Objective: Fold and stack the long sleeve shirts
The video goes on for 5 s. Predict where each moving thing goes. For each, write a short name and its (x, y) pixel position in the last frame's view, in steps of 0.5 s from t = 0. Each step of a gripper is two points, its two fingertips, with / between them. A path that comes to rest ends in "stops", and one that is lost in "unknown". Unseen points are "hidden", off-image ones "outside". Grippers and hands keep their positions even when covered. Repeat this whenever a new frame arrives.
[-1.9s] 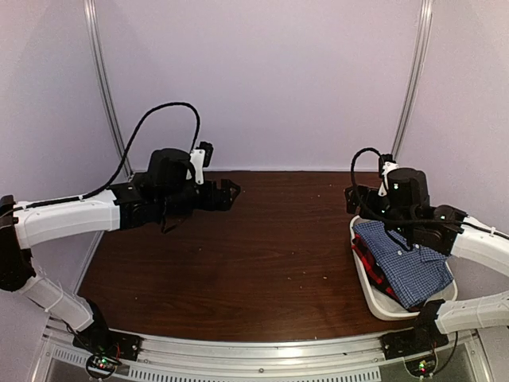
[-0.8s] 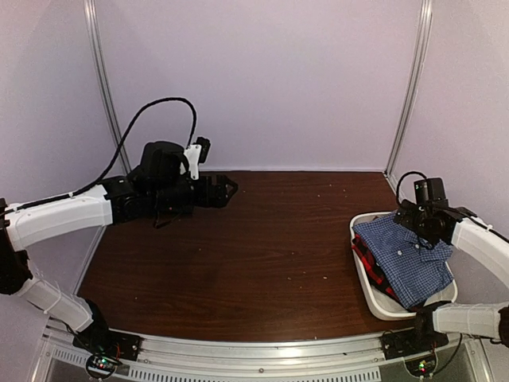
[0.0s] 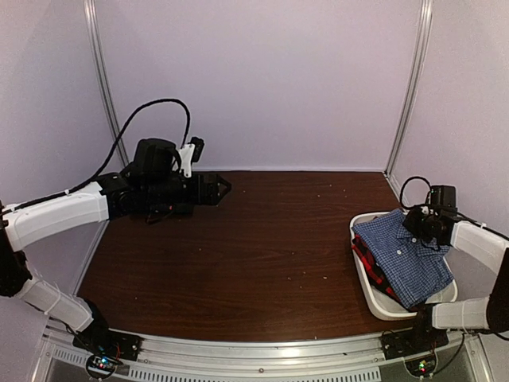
blue checked shirt: (404, 256) (400, 241) (323, 180) (248, 196) (241, 230) (240, 233) (240, 233) (240, 233) (246, 233) (272, 239) (277, 244)
robot's left gripper: (204, 186)/(230, 187) (202, 184)/(228, 186) (196, 178)/(222, 178) (172, 173)/(200, 171) (167, 198)/(194, 191) (188, 219)/(212, 215) (200, 256)/(223, 254) (209, 274)/(230, 272) (216, 255)/(217, 255) (228, 207)/(229, 207) (224, 182)/(238, 178)
robot's right gripper: (406, 221)/(407, 221) (378, 180)/(378, 180) (319, 72)/(319, 72) (249, 154)/(249, 154) (198, 263)/(221, 253) (234, 212)/(263, 206) (273, 206)/(293, 204) (269, 223)/(281, 221) (287, 244)/(287, 244) (243, 285)/(244, 284) (226, 235)/(247, 230)

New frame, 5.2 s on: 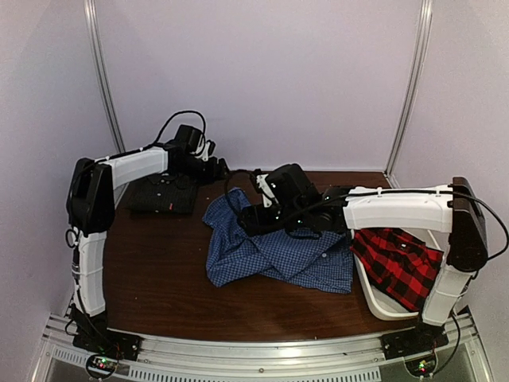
blue checked shirt: (278, 246) (278, 246) (278, 245) (278, 243) (276, 238) (266, 212) (256, 186) (248, 176) (250, 256) (251, 261) (251, 261)
robot's left gripper: (215, 182)/(232, 177) (191, 218)/(210, 212) (195, 266)/(212, 261) (210, 265)/(222, 262) (212, 232)/(212, 232) (175, 135)/(175, 135) (115, 32)/(116, 32) (159, 88)/(159, 88) (164, 181)/(183, 178) (179, 229)/(194, 226) (186, 254)/(201, 252)
robot's right gripper: (237, 223)/(261, 217) (237, 219)/(261, 210) (239, 223)/(260, 214) (245, 218)/(256, 214) (261, 204)/(261, 204) (301, 116)/(302, 115) (371, 36)/(371, 36) (333, 87)/(336, 87) (305, 182)/(326, 181) (276, 211)/(295, 210) (273, 224)/(289, 223)

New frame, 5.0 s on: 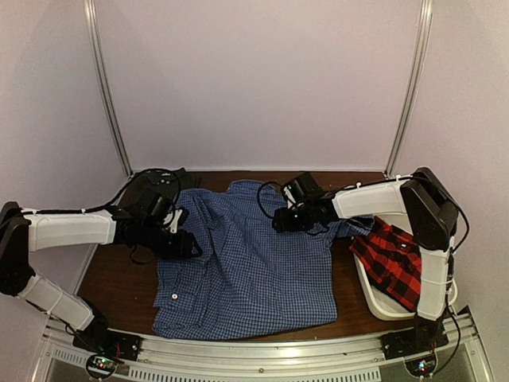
blue checked shirt: (251, 261) (254, 255) (261, 244) (265, 242) (265, 242) (265, 242) (265, 242) (262, 240) (257, 238) stops
robot's left gripper: (187, 255)/(201, 253) (184, 255)/(200, 253) (174, 252)/(194, 250) (176, 256)/(196, 253) (177, 257)/(192, 254) (180, 254)/(184, 253) (175, 247)/(189, 244) (178, 236)/(178, 236) (135, 213)/(135, 213) (130, 187)/(130, 187) (133, 179)/(133, 179)
robot's right gripper: (273, 225)/(289, 224) (284, 219)/(298, 219) (296, 199)/(310, 200) (292, 198)/(309, 198) (278, 187)/(297, 187) (260, 223)/(280, 218) (259, 252)/(279, 245) (253, 258)/(273, 250) (246, 268)/(265, 258) (234, 285)/(248, 280) (230, 303)/(241, 300)

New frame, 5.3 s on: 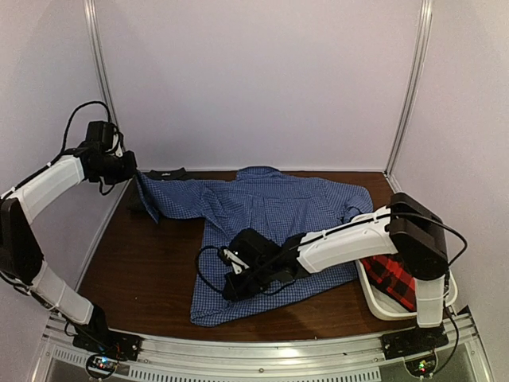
blue checked shirt: (261, 236) (255, 238) (248, 239) (247, 240) (248, 240) (248, 241) (246, 242) (245, 242) (237, 233) (235, 229) (235, 229)
white plastic basket: (403, 266) (403, 266) (403, 266) (403, 266) (406, 265) (412, 264) stops
red and black plaid shirt: (398, 262) (398, 262) (398, 262) (398, 262) (401, 261) (406, 260) stops
robot's left gripper: (134, 171)/(134, 171) (126, 165)/(126, 165) (117, 172)/(117, 172) (116, 163)/(116, 163) (124, 165)/(124, 165) (141, 175)/(141, 175) (146, 179)/(146, 179) (146, 180)/(146, 180) (146, 182)/(147, 182) stops
robot's right gripper: (223, 298)/(224, 298) (158, 273)/(158, 273) (179, 281)/(195, 272) (261, 254)/(285, 247) (310, 262)/(335, 259) (332, 260)/(359, 259) (329, 274)/(353, 273) (333, 270)/(334, 270) (292, 219)/(293, 219) (283, 210)/(303, 209) (290, 220)/(306, 219)

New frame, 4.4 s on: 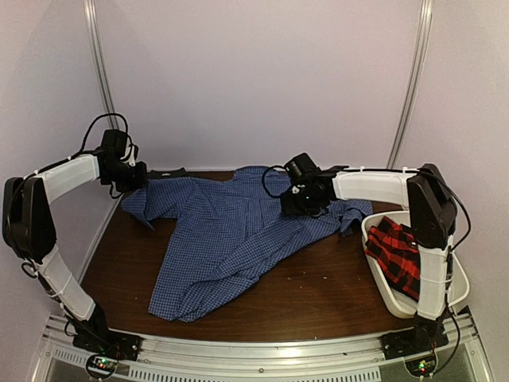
blue checked shirt: (235, 229) (235, 229) (235, 229) (235, 229) (243, 236) (251, 245) (254, 249) (258, 251) (261, 253) stops
robot's left gripper: (147, 184)/(147, 184) (147, 184)/(147, 184) (147, 185)/(147, 185) (148, 185)/(148, 184) (149, 183)/(149, 183) (150, 184)/(150, 183) (150, 183)/(151, 183) (167, 181)/(167, 181) (200, 171)/(200, 171) (210, 173)/(210, 173) (211, 170)/(211, 170)
robot's right gripper: (282, 210)/(301, 209) (288, 220)/(304, 219) (293, 228)/(305, 226) (298, 223)/(298, 223) (330, 255)/(331, 255) (358, 279)/(359, 279) (357, 293)/(365, 292) (332, 242)/(354, 245) (265, 202)/(287, 199) (221, 204)/(239, 197) (211, 204)/(220, 200)

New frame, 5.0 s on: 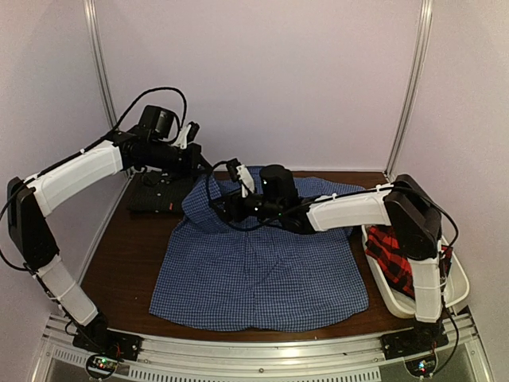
blue checked shirt: (262, 253) (263, 253) (263, 253) (263, 252) (264, 251) (265, 250) (273, 248) (282, 246) (287, 248) stops
robot's left gripper: (211, 170)/(211, 170) (206, 179)/(214, 175) (168, 233)/(180, 226) (156, 289)/(167, 284) (144, 307)/(154, 302) (149, 309)/(156, 305) (173, 287)/(173, 287) (235, 275)/(235, 275) (254, 296)/(254, 296) (256, 308)/(257, 308) (258, 312)/(258, 312)
robot's right gripper: (210, 204)/(221, 199) (225, 192)/(225, 192) (253, 175)/(253, 175) (262, 173)/(262, 173) (263, 167)/(263, 167) (264, 163)/(264, 163) (270, 156)/(270, 156) (307, 149)/(307, 149) (324, 150)/(324, 150) (329, 160)/(329, 160) (337, 151)/(337, 151)

